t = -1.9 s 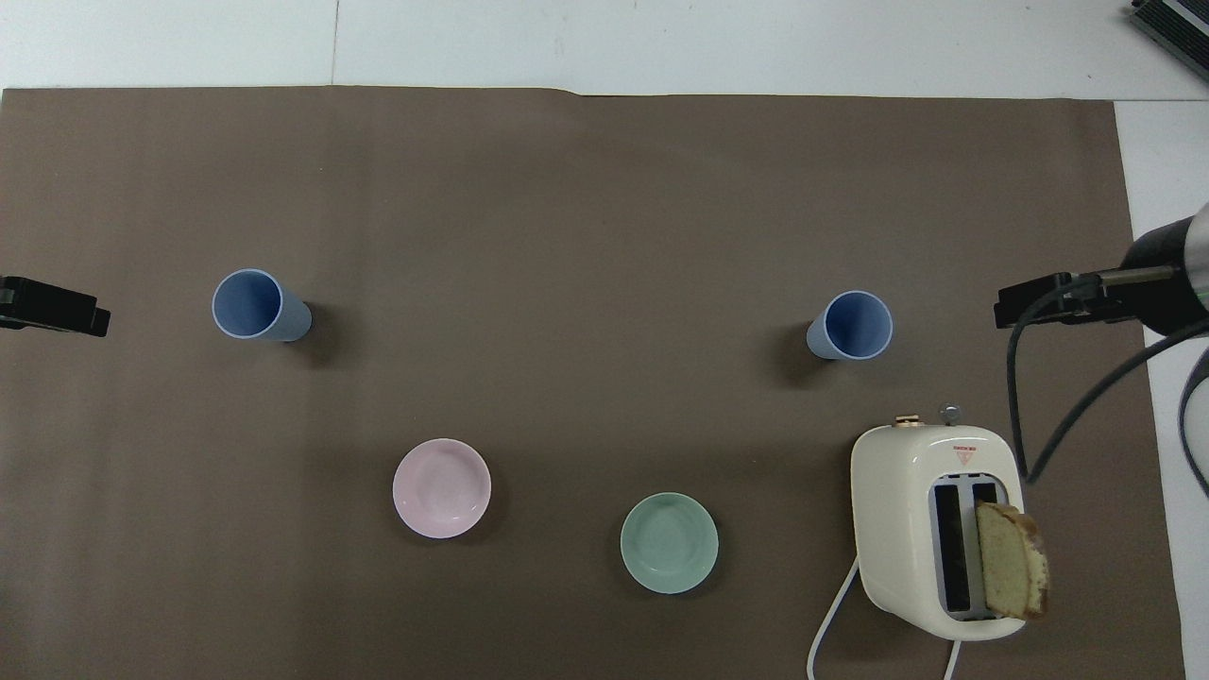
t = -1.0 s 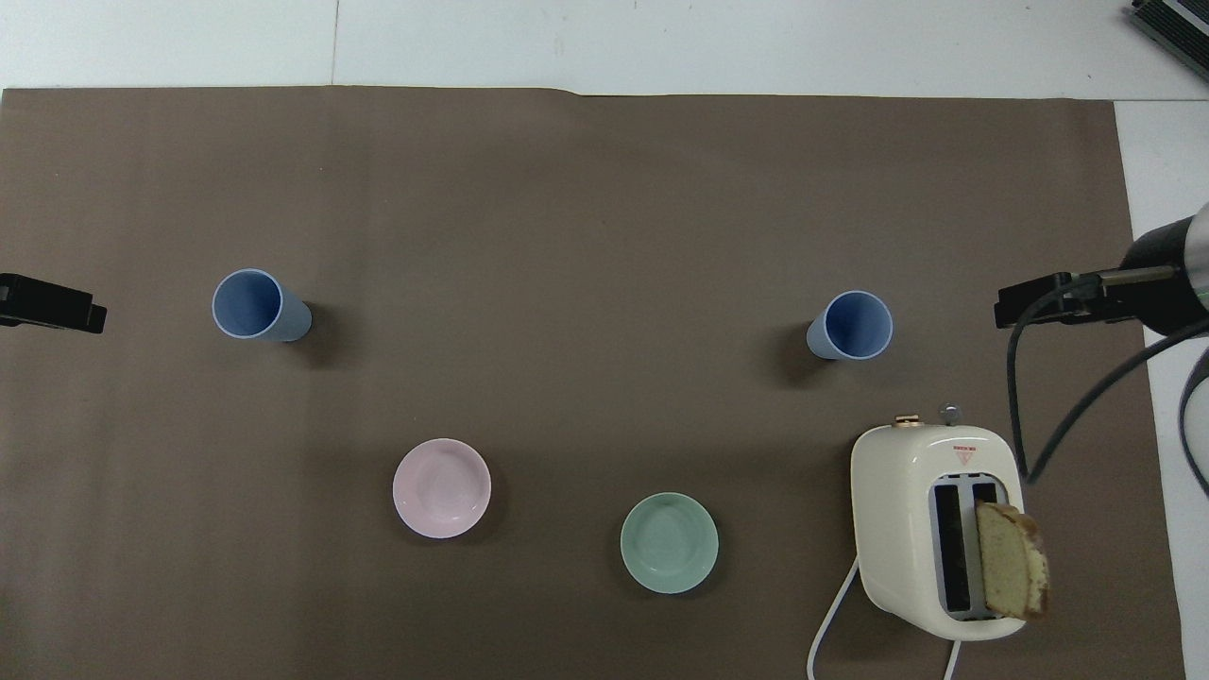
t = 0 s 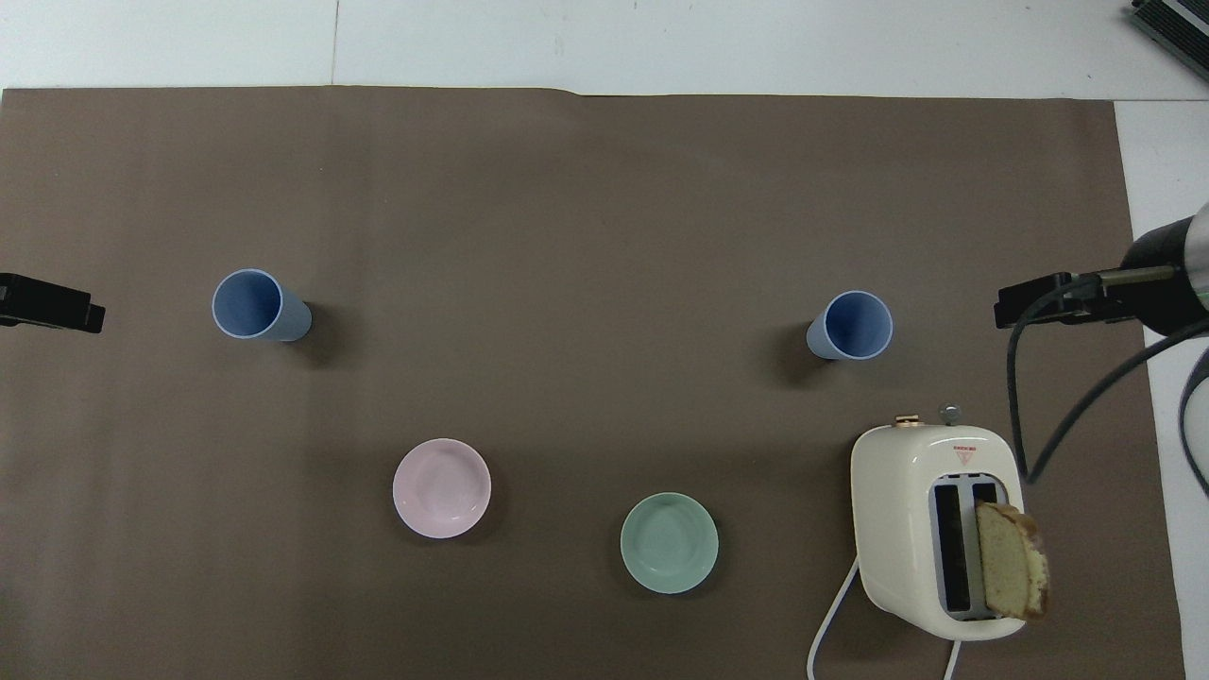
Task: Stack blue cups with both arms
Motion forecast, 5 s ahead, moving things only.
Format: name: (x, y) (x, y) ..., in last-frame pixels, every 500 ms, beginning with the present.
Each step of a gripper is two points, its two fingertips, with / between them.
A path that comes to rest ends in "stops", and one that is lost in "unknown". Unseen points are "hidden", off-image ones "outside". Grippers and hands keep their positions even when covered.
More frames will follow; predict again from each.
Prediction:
robot's left gripper: (86, 317)/outside (83, 317)/outside (83, 317)/outside (85, 318)/outside (89, 319)/outside (91, 323)/outside (90, 317)/outside (99, 322)/outside (126, 329)/(28, 317) (163, 315)/(73, 306) (211, 314)/(131, 306)

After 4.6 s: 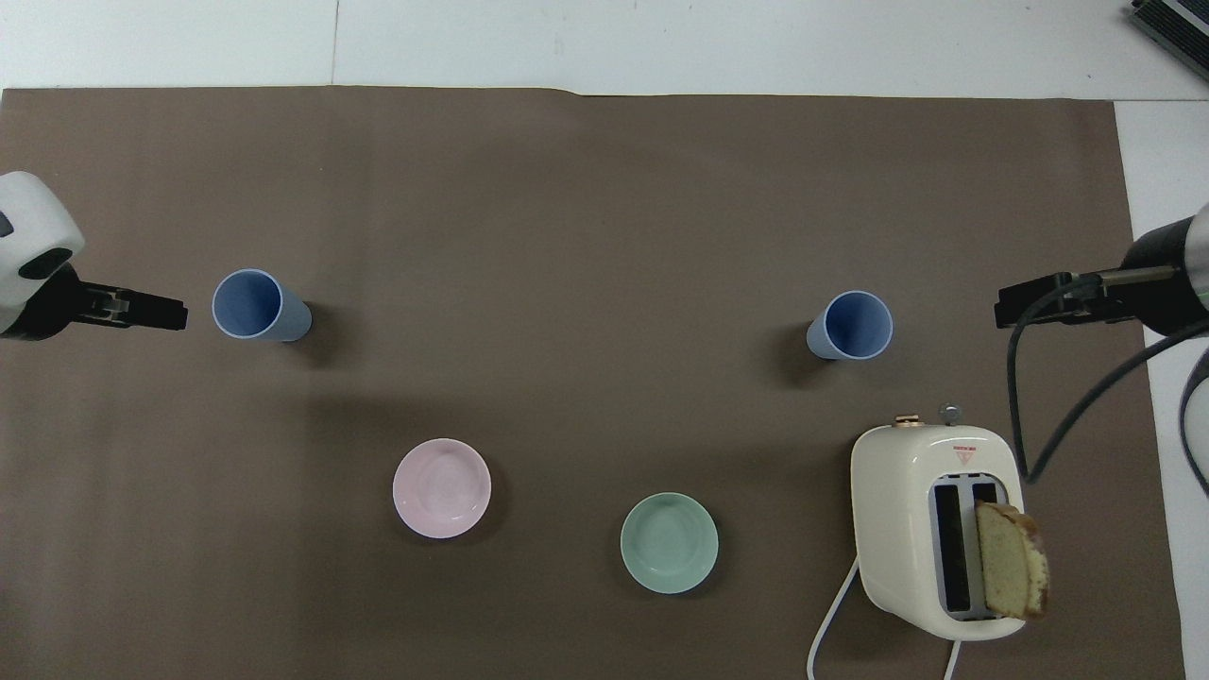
blue cup: (259, 306) (259, 306) (259, 306) (260, 307) (282, 304) (356, 304) (489, 330) (546, 349) stops
robot's left gripper: (173, 315)/(85, 305) (216, 313)/(143, 306) (243, 298)/(180, 292) (240, 302)/(206, 300) (230, 302)/(227, 302) (327, 298)/(323, 298) (460, 328)/(457, 328) (519, 347)/(515, 347) (537, 352)/(514, 353) (548, 345)/(481, 350) (420, 339)/(337, 340)
robot's right gripper: (1110, 307)/(1007, 312) (1110, 307)/(1007, 312) (1110, 307)/(1007, 312) (1110, 307)/(1007, 312) (1110, 307)/(1007, 312) (1110, 307)/(1007, 312) (1110, 307)/(1007, 312) (1109, 307)/(1006, 312) (1105, 310)/(1004, 315) (1062, 302)/(969, 306) (965, 309)/(888, 315)

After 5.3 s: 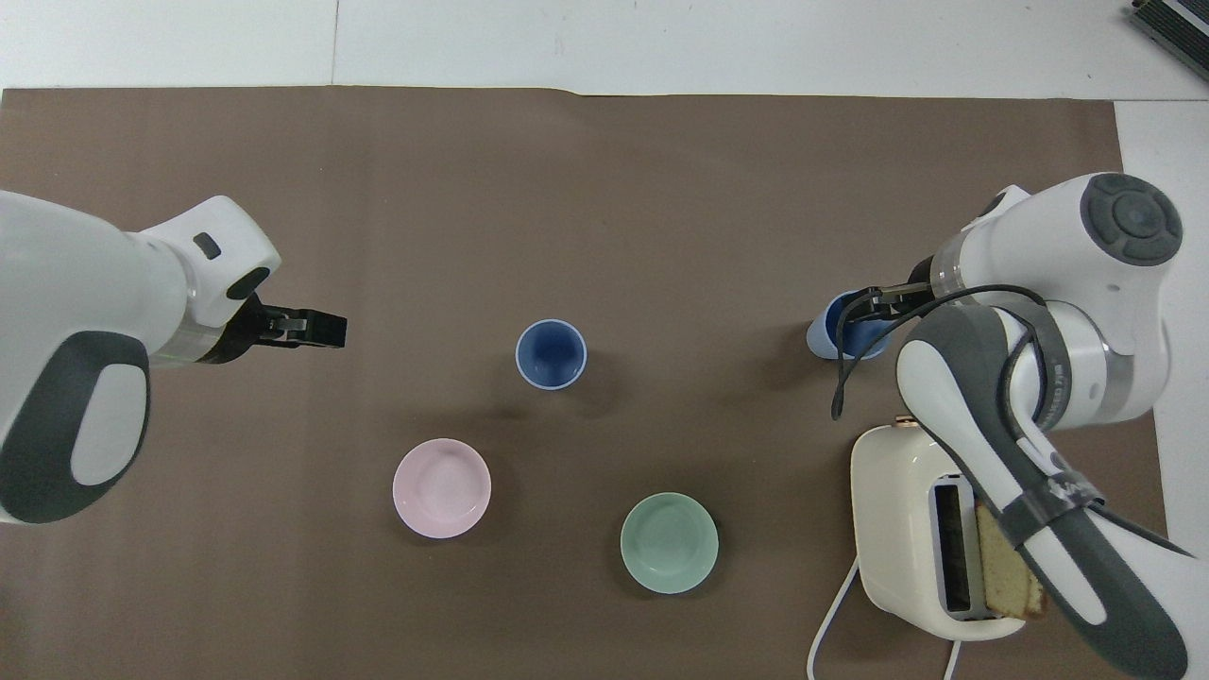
blue cup: (850, 327) (850, 327) (844, 317) (814, 287) (702, 278) (612, 285) (542, 315) (539, 328) (543, 337) (547, 346) (551, 353)
robot's left gripper: (331, 333)/(246, 329) (194, 312)/(98, 306) (134, 310)/(31, 299) stops
robot's right gripper: (925, 307)/(855, 313) (905, 313)/(850, 317) (874, 312)/(869, 313) (850, 280)/(846, 281) (744, 273)/(740, 274) (650, 285)/(645, 285) (583, 315)/(579, 315) (578, 326)/(574, 326) (581, 334)/(578, 334) (583, 342)/(580, 342) (605, 343)/(566, 341)

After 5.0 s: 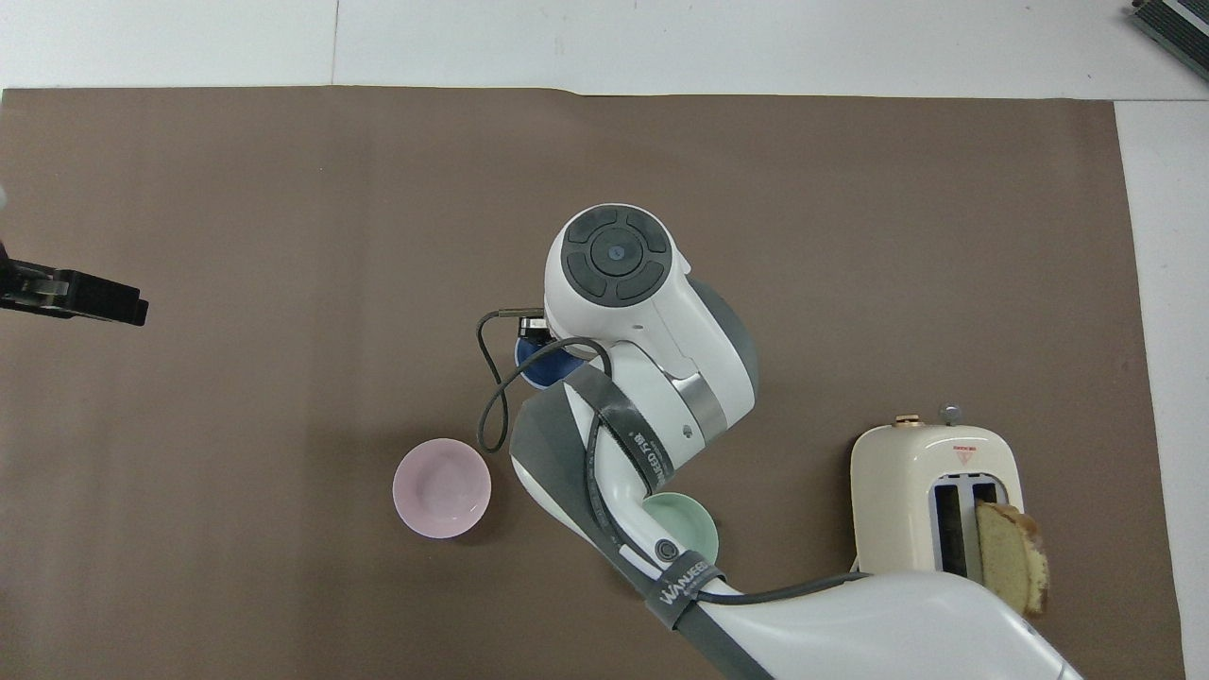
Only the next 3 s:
robot's right gripper: (605, 342)/(565, 340) (695, 301)/(612, 289) (846, 274)/(751, 273) (980, 283)/(874, 286) (1072, 279)/(962, 287) (1123, 301)/(1015, 306) (1137, 299)/(1031, 298)

